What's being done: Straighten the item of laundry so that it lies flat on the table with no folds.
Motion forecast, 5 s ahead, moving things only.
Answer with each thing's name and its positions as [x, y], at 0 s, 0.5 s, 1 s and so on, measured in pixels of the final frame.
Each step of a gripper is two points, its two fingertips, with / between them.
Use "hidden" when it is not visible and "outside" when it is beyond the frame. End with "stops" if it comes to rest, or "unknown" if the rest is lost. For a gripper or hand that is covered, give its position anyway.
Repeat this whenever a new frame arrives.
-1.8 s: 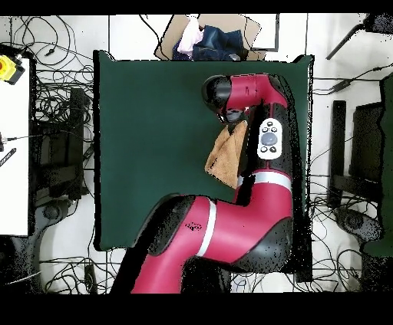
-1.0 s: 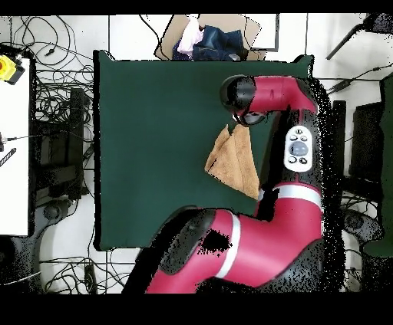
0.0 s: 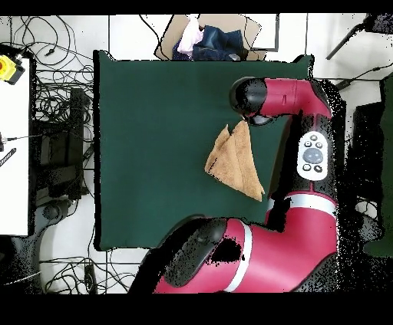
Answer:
gripper: [256, 116]/[266, 111] [253, 117]/[264, 112] [256, 123]/[266, 118] [261, 130]/[271, 125] [266, 132]/[275, 126] [265, 125]/[274, 118] [257, 123]/[268, 117] [253, 131]/[264, 127] [247, 137]/[258, 133] [245, 140]/[256, 136] [240, 143]/[250, 139]

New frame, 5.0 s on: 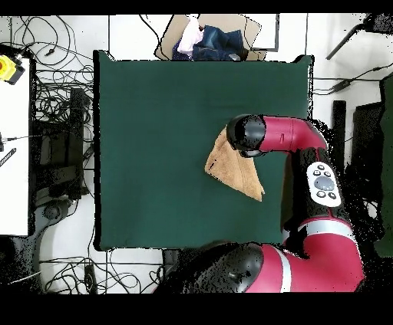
gripper: [240, 143]/[250, 139] [237, 144]/[247, 139] [234, 147]/[244, 143] [232, 146]/[242, 142] [224, 141]/[234, 138] [220, 139]/[230, 136] [220, 137]/[230, 134] [219, 133]/[229, 129] [215, 128]/[225, 125] [209, 128]/[219, 124] [208, 129]/[218, 125]

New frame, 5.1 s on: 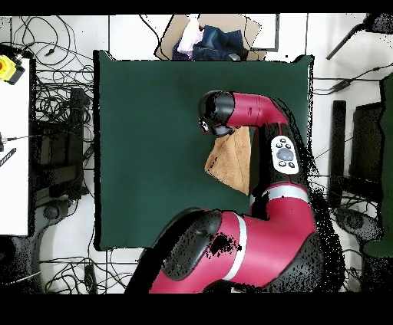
gripper: [208, 129]/[218, 125] [209, 129]/[218, 125] [208, 128]/[218, 124] [209, 121]/[219, 117] [211, 120]/[221, 116] [218, 123]/[228, 119] [228, 133]/[238, 128] [232, 128]/[242, 123] [233, 126]/[243, 121] [234, 123]/[244, 118] [232, 121]/[242, 116]

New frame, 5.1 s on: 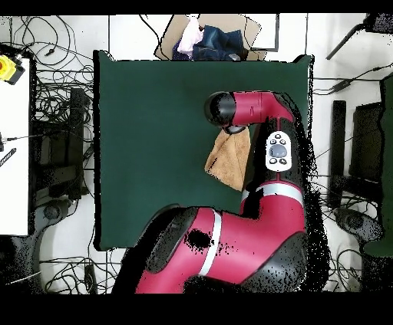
tan towel: [236, 161] [236, 161] [237, 163] [239, 164] [241, 165] stops
gripper: [232, 122]/[241, 117] [232, 130]/[242, 125] [246, 136]/[255, 130] [250, 140]/[259, 134] [255, 136]/[261, 132] [260, 134]/[260, 134] [264, 135]/[264, 135] [266, 137]/[275, 132] stops

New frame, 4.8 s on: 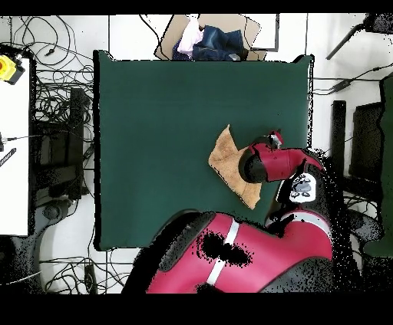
tan towel: [243, 166] [243, 167] [243, 169] [243, 173] [243, 177] [243, 178] [243, 178] [240, 178] [237, 177] [233, 175] [229, 174]
gripper: [266, 139]/[274, 133] [266, 139]/[274, 133] [266, 144]/[273, 137] [273, 161]/[279, 153] [282, 176]/[286, 168] [286, 180]/[290, 172] [285, 184]/[291, 176] [282, 190]/[292, 186] [271, 190]/[281, 188] [256, 185]/[265, 182] [250, 182]/[260, 179]

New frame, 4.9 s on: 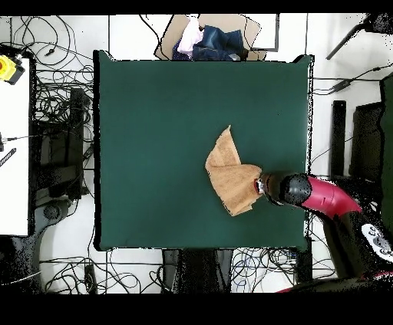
tan towel: [232, 175] [223, 173] [220, 172] [220, 172] [219, 172] [218, 173] [220, 174] stops
gripper: [254, 184]/[263, 181] [243, 179]/[252, 176] [239, 178]/[248, 175] [239, 179]/[248, 175] [239, 179]/[247, 175] [237, 180]/[246, 176] [246, 192]/[253, 184] [255, 194]/[259, 184] [261, 196]/[266, 188] [269, 196]/[277, 190] [268, 192]/[276, 186]

